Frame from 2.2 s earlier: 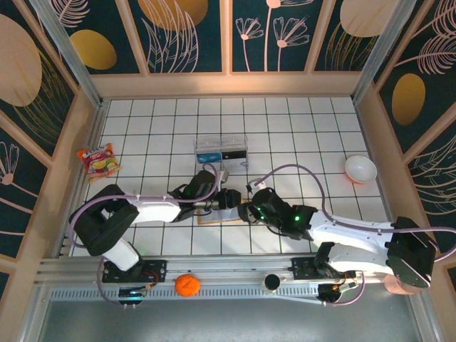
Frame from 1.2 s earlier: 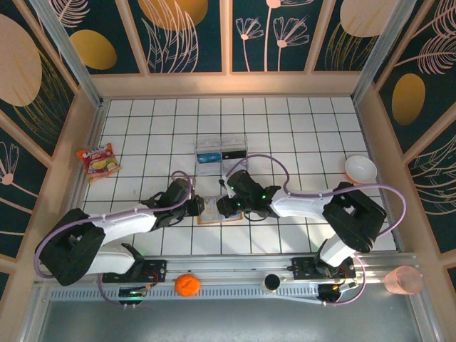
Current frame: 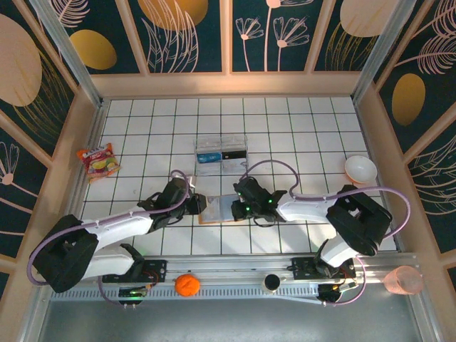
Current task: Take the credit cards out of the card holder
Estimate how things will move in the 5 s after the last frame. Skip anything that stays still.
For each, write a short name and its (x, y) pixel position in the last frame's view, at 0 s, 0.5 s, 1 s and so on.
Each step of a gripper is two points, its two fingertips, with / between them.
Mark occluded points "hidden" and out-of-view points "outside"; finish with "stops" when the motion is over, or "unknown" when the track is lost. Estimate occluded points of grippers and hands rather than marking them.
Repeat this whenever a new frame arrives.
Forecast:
robot's left gripper: (201, 198)/(205, 198) (202, 200)/(208, 199) (201, 204)/(206, 204) (201, 205)/(205, 205) (199, 202)/(202, 201) (205, 198)/(205, 198) (211, 199)/(211, 199) (208, 201)/(208, 201) stops
robot's right gripper: (233, 209)/(233, 209) (218, 203)/(224, 201) (211, 205)/(218, 204) (211, 206)/(218, 206) (212, 206)/(220, 204) (217, 198)/(223, 197) (218, 201)/(222, 201) (216, 205)/(220, 205) (218, 206)/(222, 206) (217, 203)/(221, 202) (215, 207)/(219, 207)

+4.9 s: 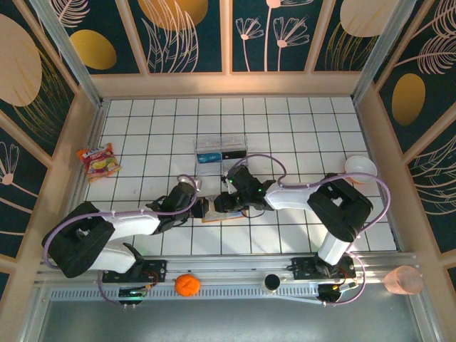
white patterned credit card: (214, 207) (214, 207) (214, 207) (214, 207) (214, 207) (215, 207) (218, 206) (220, 205) (220, 205) (221, 205) (224, 204)
robot's right gripper: (214, 207)/(218, 206) (220, 206)/(224, 205) (221, 201)/(227, 200) (219, 203)/(224, 202) (222, 204)/(228, 203) (220, 208)/(223, 207) (222, 206)/(228, 205) (227, 203)/(233, 201) (219, 206)/(223, 205) (221, 206)/(226, 206) (224, 205)/(224, 205)

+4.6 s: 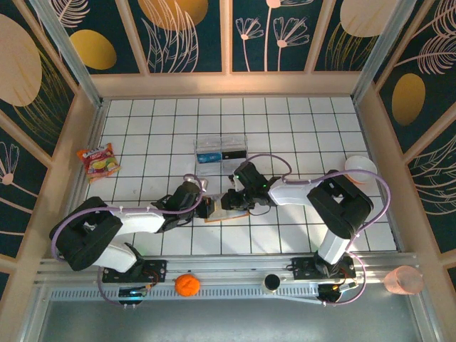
white patterned credit card: (221, 205) (225, 204) (229, 203) (229, 203) (227, 203) (230, 197) (232, 178) (227, 169) (223, 169) (229, 162) (237, 152)
robot's left gripper: (214, 203)/(214, 203) (215, 202)/(215, 202) (214, 203)/(214, 203) (214, 203)/(214, 203) (215, 203)/(216, 203) (216, 202)/(216, 202) (211, 175)/(218, 176) (215, 172)/(218, 173) (216, 172)/(216, 172) (222, 163)/(222, 163) (232, 152)/(232, 152)
robot's right gripper: (221, 205)/(225, 205) (224, 205)/(224, 205) (231, 200)/(231, 200) (238, 200)/(238, 200) (228, 201)/(230, 200) (231, 200)/(232, 200) (235, 180)/(235, 180) (227, 170)/(227, 170) (223, 172)/(223, 172) (246, 164)/(251, 163) (270, 165)/(276, 165)

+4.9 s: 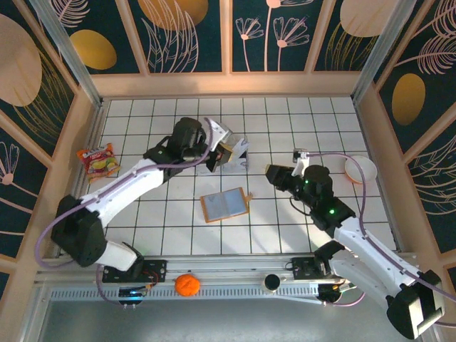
white patterned credit card: (237, 150) (235, 156) (234, 162) stops
robot's left gripper: (232, 150)/(232, 150) (233, 152)/(233, 153) (231, 154)/(231, 154) (235, 159)/(235, 160) (233, 160)/(233, 160) (232, 157)/(233, 160) (232, 133)/(235, 141) (191, 123)/(217, 132) (171, 162)/(193, 161) (167, 176)/(187, 172) (170, 179)/(189, 175)
robot's right gripper: (267, 165)/(273, 165) (276, 165)/(282, 165) (279, 165)/(285, 166) (279, 165)/(285, 167) (279, 166)/(285, 167) (278, 166)/(284, 167) (275, 169)/(282, 171) (251, 182)/(258, 182) (217, 199)/(224, 195) (206, 206)/(214, 201) (208, 208)/(213, 205)

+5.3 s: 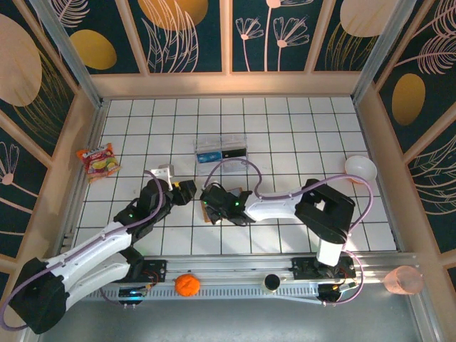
robot's left gripper: (179, 181)/(192, 179) (197, 191)/(197, 191) (214, 202)/(214, 202) (238, 208)/(239, 208) (205, 193)/(211, 192) (201, 205)/(208, 204) (205, 197)/(213, 196) stops
robot's right gripper: (212, 206)/(212, 206) (212, 206)/(212, 206) (218, 199)/(225, 196) (240, 192)/(247, 190) (222, 201)/(226, 199) (230, 204)/(232, 204) (231, 205)/(236, 204) (217, 204)/(223, 203) (217, 205)/(222, 204) (218, 206)/(224, 205) (221, 204)/(227, 203)

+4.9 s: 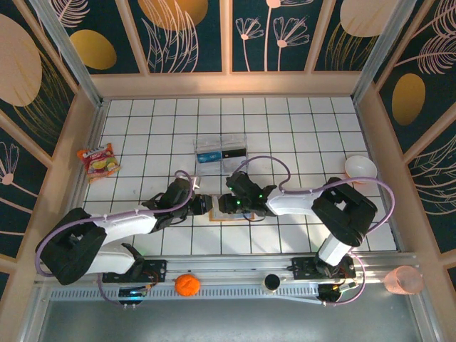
orange card holder: (231, 207) (237, 205) (239, 206) (239, 206) (239, 206) (239, 206) (240, 206) (242, 206) (242, 206) (241, 207) (238, 208)
white patterned credit card: (221, 207) (227, 203) (230, 202) (230, 202) (230, 202) (230, 202) (231, 203) (232, 204) (232, 204) (232, 206) (229, 208)
robot's left gripper: (206, 199)/(212, 199) (204, 198)/(210, 198) (203, 198)/(210, 197) (211, 191)/(217, 191) (210, 192)/(217, 192) (210, 192)/(216, 192) (209, 193)/(216, 193) (212, 193)/(216, 193) (235, 191)/(235, 191) (226, 199)/(226, 199) (222, 202)/(222, 202)
robot's right gripper: (220, 204)/(227, 203) (225, 202)/(233, 201) (231, 203)/(240, 202) (240, 201)/(245, 201) (232, 209)/(237, 209) (230, 207)/(235, 207) (230, 208)/(235, 207) (234, 206)/(241, 205) (241, 205)/(246, 205) (240, 205)/(243, 205) (232, 206)/(236, 206)

